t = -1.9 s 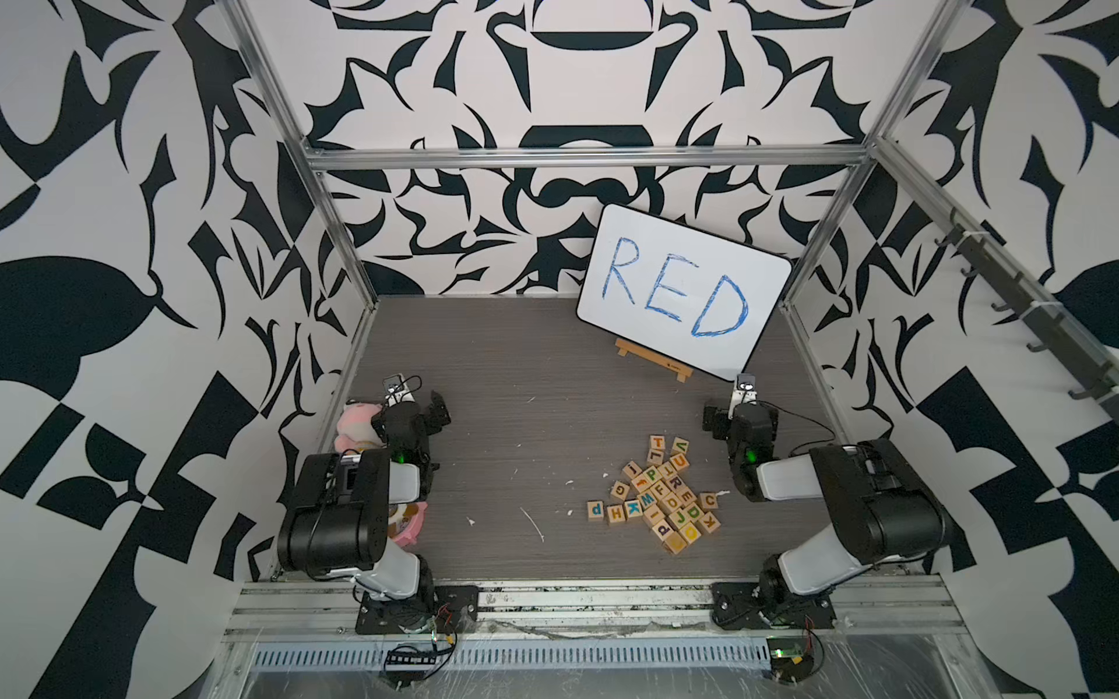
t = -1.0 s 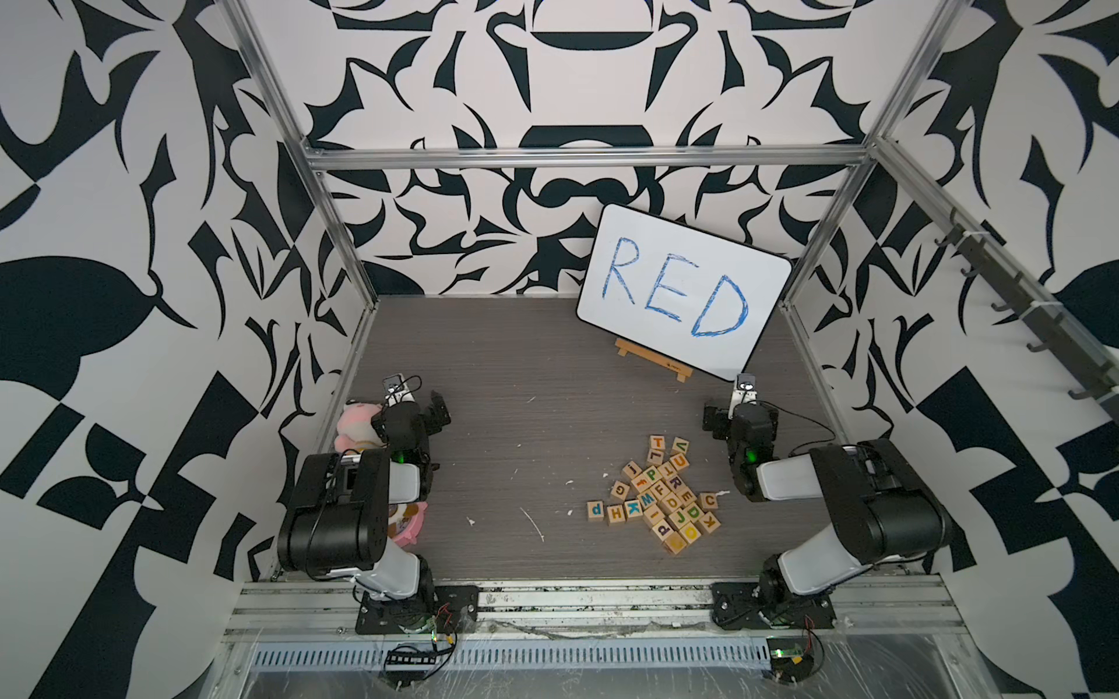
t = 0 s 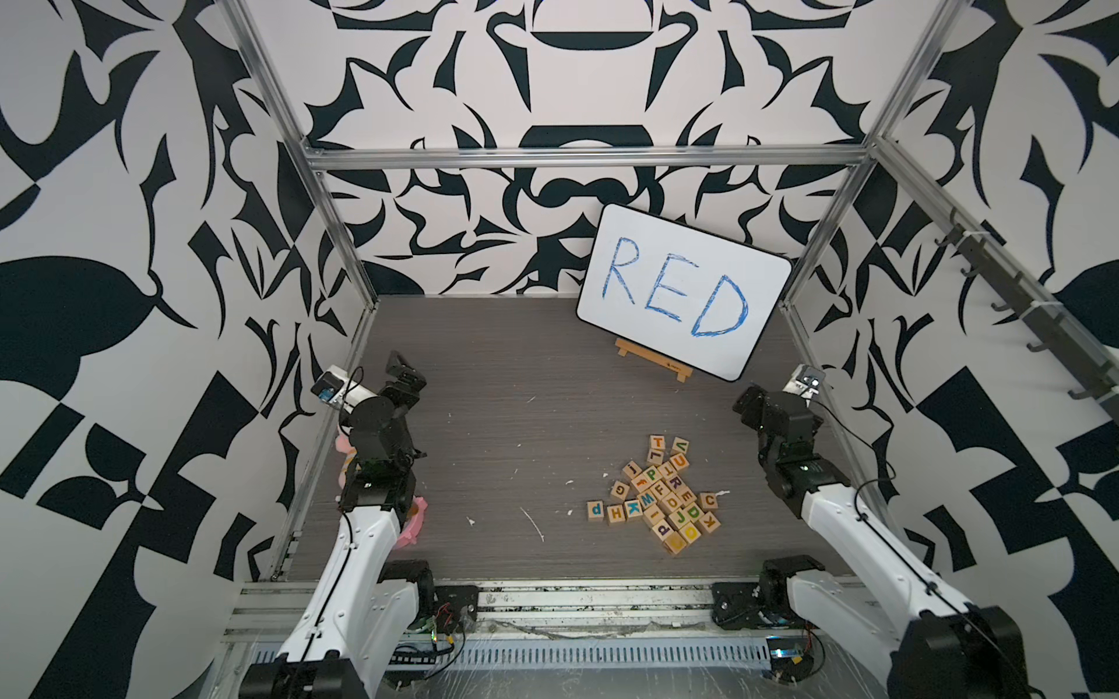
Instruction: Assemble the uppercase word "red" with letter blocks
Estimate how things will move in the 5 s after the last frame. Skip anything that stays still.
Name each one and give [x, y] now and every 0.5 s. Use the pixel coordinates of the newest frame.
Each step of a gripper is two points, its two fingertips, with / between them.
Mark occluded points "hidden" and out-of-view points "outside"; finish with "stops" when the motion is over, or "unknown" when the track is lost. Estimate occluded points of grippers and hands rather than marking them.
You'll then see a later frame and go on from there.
left gripper: [395, 353]/[425, 379] [458, 379]/[465, 409] [593, 418]/[575, 447] [605, 453]/[587, 477] [603, 453]/[586, 479] [601, 454]/[585, 481] stops
right gripper: [750, 386]/[734, 409] [750, 404]/[740, 433] [712, 411]/[724, 440] [684, 456]/[699, 481] [692, 460]/[703, 486] [700, 463]/[707, 492] [694, 466]/[700, 495] [674, 470]/[682, 497] [662, 472]/[671, 498] stops

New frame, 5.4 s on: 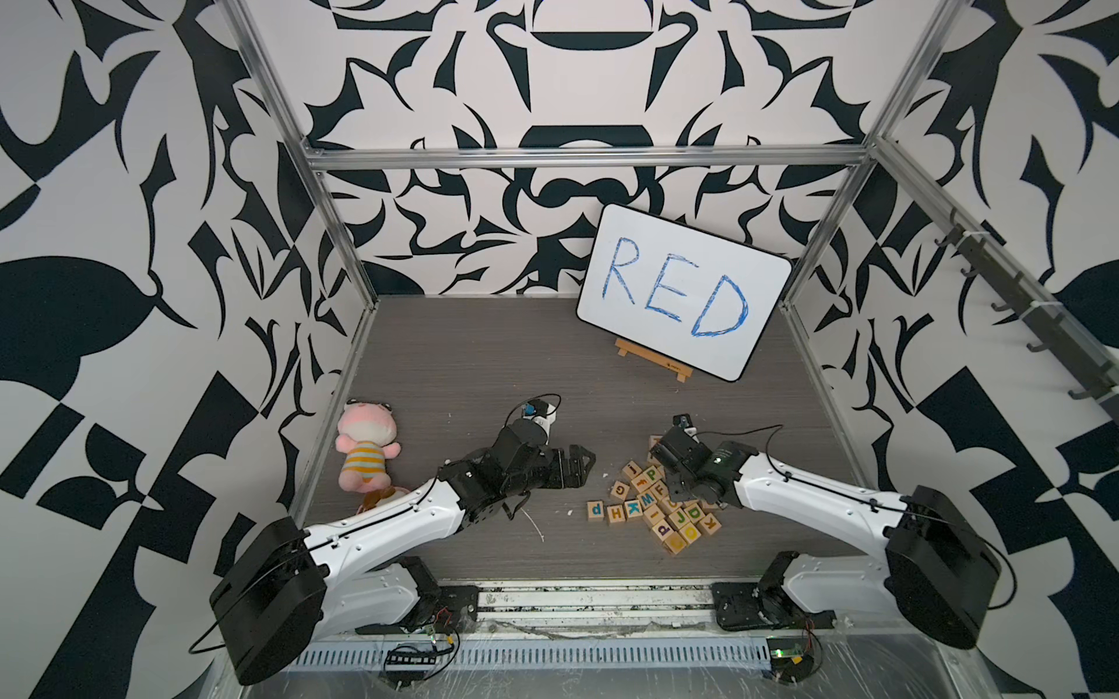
right gripper: [664, 474]/[673, 498] [670, 472]/[675, 496] [666, 474]/[675, 498] [677, 470]/[684, 494] [686, 468]/[690, 491] [687, 469]/[692, 492] [690, 469]/[694, 492] [701, 467]/[703, 489] [699, 472]/[717, 498] [698, 467]/[715, 493] [696, 461]/[713, 488]

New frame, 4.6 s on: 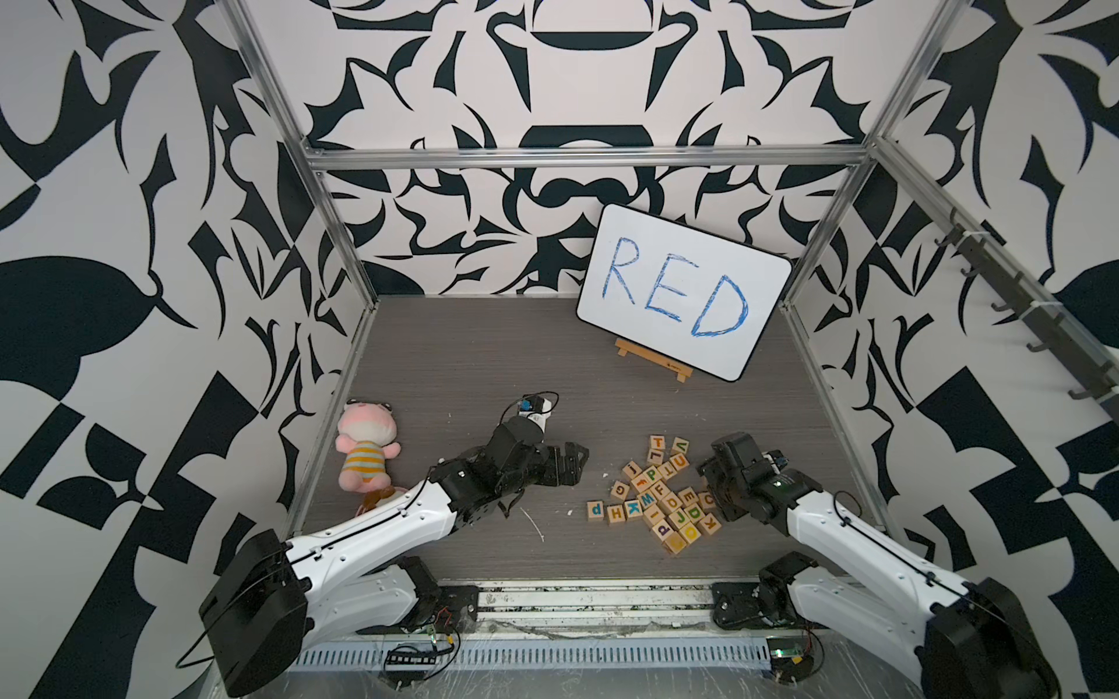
left gripper: [589, 453]/[577, 481] [591, 449]/[579, 479] [591, 449]/[579, 477] [589, 447]/[579, 477] [589, 447]/[579, 477] [588, 448]/[578, 478] [604, 443]/[593, 472] [634, 428]/[622, 454] [590, 412]/[586, 441] [553, 405]/[555, 436] [538, 414]/[541, 446]
right gripper: [698, 467]/[715, 493] [695, 459]/[713, 486] [688, 447]/[708, 479] [690, 447]/[710, 477] [688, 453]/[705, 479] [693, 455]/[707, 479] [709, 447]/[712, 471] [725, 441]/[718, 467] [668, 413]/[668, 439] [617, 391]/[620, 416] [585, 388]/[587, 410]

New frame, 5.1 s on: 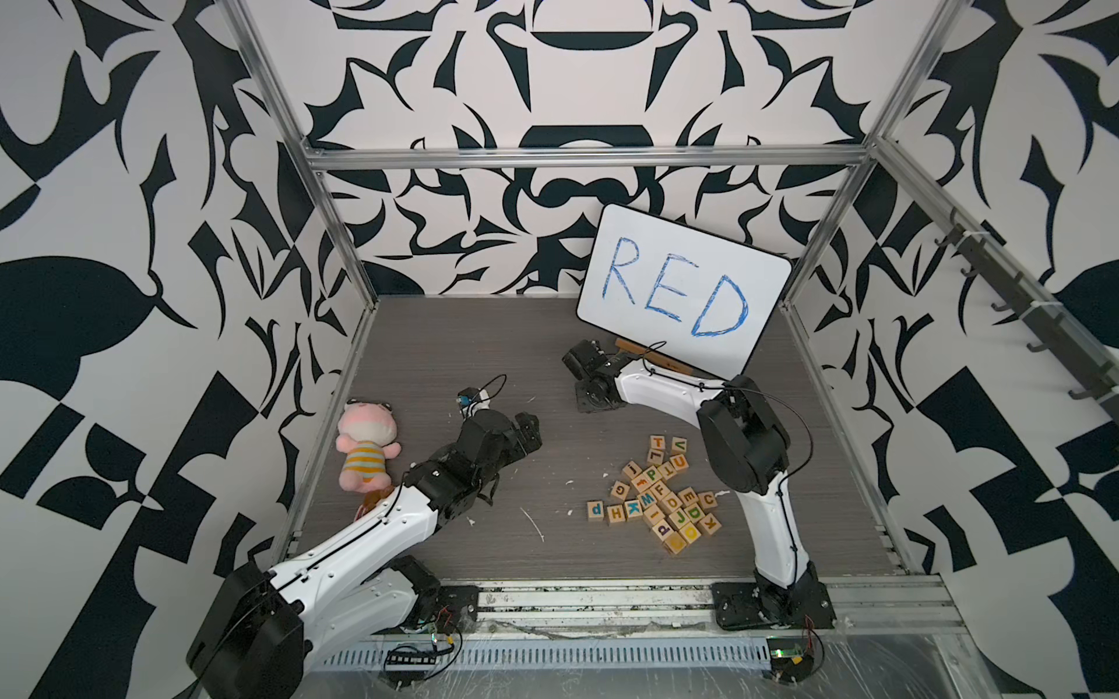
left gripper: [535, 416]/[539, 447] [531, 417]/[536, 449] [550, 420]/[553, 451] [602, 427]/[599, 454] [646, 443]/[641, 469] [643, 451]/[638, 476] [642, 454]/[636, 479] stops
right gripper: [579, 388]/[581, 409] [582, 384]/[583, 405] [605, 390]/[606, 414] [659, 409]/[663, 439] [703, 450]/[712, 485] [708, 472]/[712, 503] [703, 484]/[707, 512] [687, 491]/[695, 515] [682, 492]/[693, 515] stops

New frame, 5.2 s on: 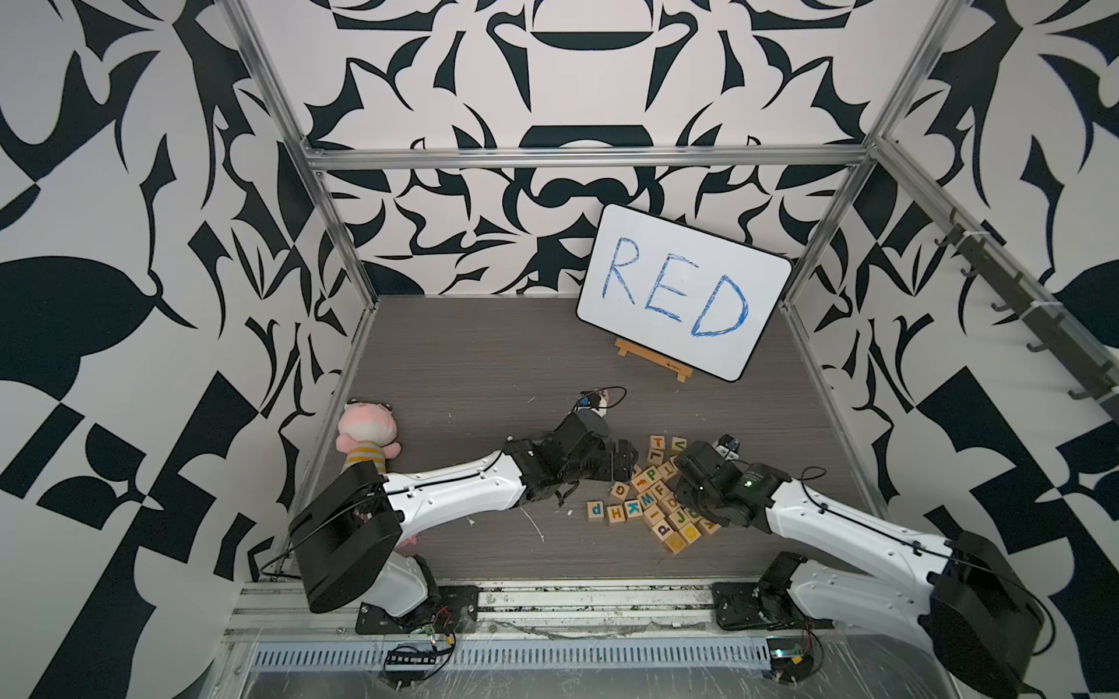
left gripper: [636, 453]/[628, 481] [636, 453]/[627, 481] [635, 454]/[626, 482] [635, 455]/[626, 483] [636, 458]/[626, 484] [643, 448]/[636, 474] [617, 437]/[616, 463] [571, 420]/[579, 448] [547, 416]/[559, 443] stops
right gripper: [675, 488]/[689, 510] [671, 484]/[685, 507] [671, 484]/[685, 506] [667, 483]/[682, 505] [665, 484]/[680, 505] [668, 476]/[677, 497] [659, 449]/[664, 472] [627, 406]/[631, 429] [609, 384]/[613, 406] [605, 380]/[610, 401] [604, 376]/[610, 397]

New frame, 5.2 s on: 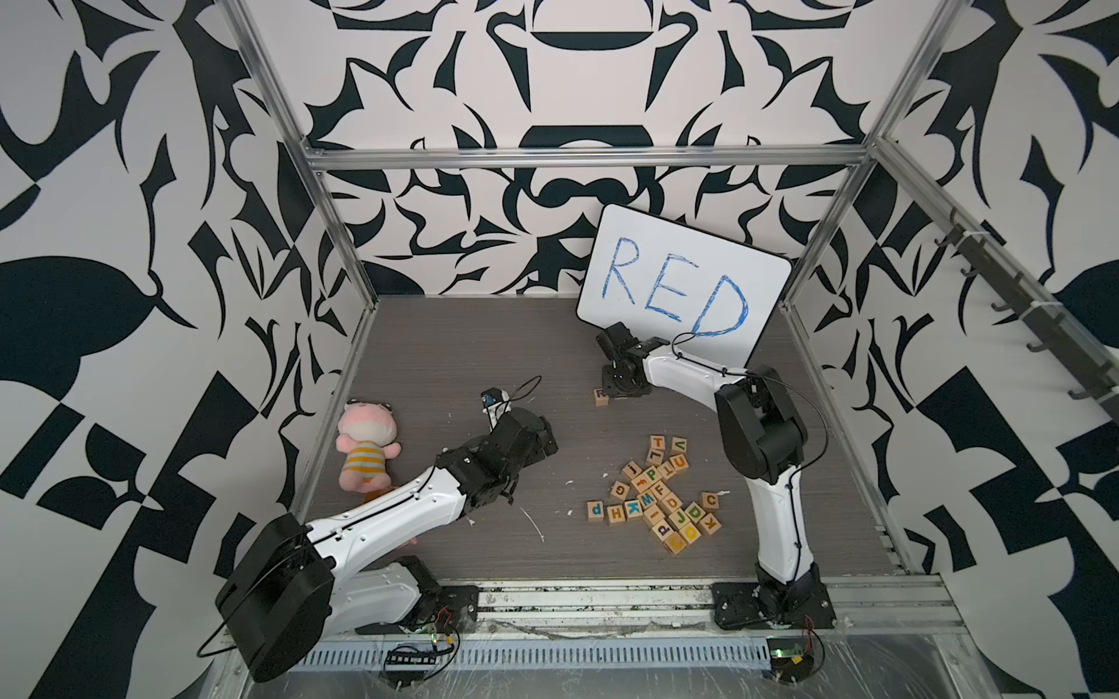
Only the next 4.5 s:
left gripper: [544, 419]/[556, 449] [544, 419]/[556, 449] [548, 418]/[558, 448] [554, 418]/[561, 447] [587, 430]/[583, 458] [605, 446]/[598, 470] stops
right gripper: [603, 374]/[610, 395] [603, 373]/[607, 394] [609, 367]/[611, 390] [619, 358]/[621, 384] [661, 425]/[667, 453] [668, 507]/[678, 531] [678, 508]/[688, 534] stops

